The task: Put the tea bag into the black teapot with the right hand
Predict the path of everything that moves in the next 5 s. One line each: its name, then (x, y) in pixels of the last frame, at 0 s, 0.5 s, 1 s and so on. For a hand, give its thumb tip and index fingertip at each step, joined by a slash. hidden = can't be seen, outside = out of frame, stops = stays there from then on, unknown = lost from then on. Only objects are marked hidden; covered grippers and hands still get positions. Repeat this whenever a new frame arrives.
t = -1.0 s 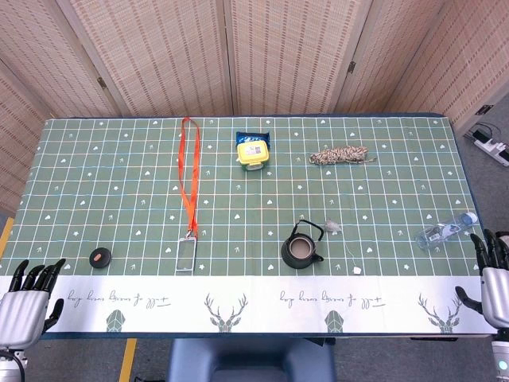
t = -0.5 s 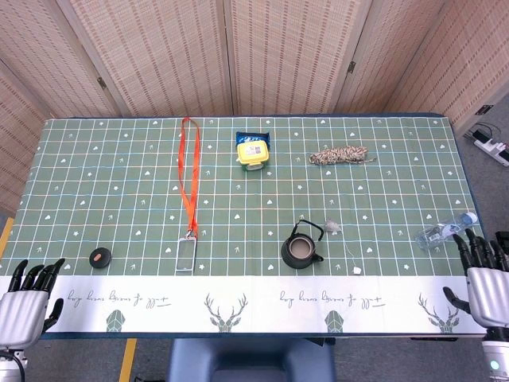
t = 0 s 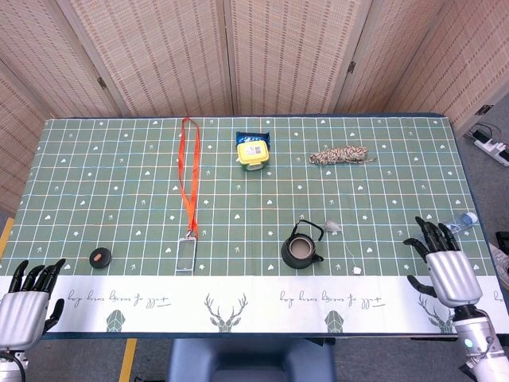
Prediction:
tea bag: (332, 227) (332, 227) (332, 227) (332, 227) (332, 227) (332, 227) (332, 227) (332, 227) (332, 227) (334, 235) (335, 265)
right robot hand: (409, 276)/(404, 242) (371, 276)/(367, 261) (370, 278)/(366, 267) (366, 278)/(361, 267) (362, 276)/(358, 266) (359, 275)/(355, 266) (357, 275)/(355, 267) (358, 274)/(356, 268) (358, 269)/(357, 264) (352, 250)/(352, 245) (341, 229)/(342, 224)

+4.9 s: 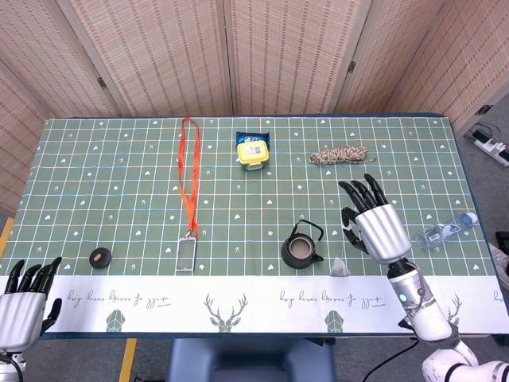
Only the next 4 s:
tea bag: (340, 268) (316, 253) (304, 245) (300, 245) (300, 247) hidden hidden hidden hidden
left robot hand: (59, 299)/(60, 258) (57, 299)/(58, 257) (55, 298)/(56, 257) (54, 299)/(55, 258) (54, 299)/(54, 258) (49, 299)/(47, 258) (42, 298)/(38, 257) stops
right robot hand: (345, 231)/(346, 225) (324, 223)/(326, 218) (313, 222)/(314, 216) (304, 229)/(304, 223) (296, 242)/(296, 236) (289, 259)/(287, 254) (283, 272)/(274, 260) (285, 273)/(272, 258) (291, 269)/(282, 257)

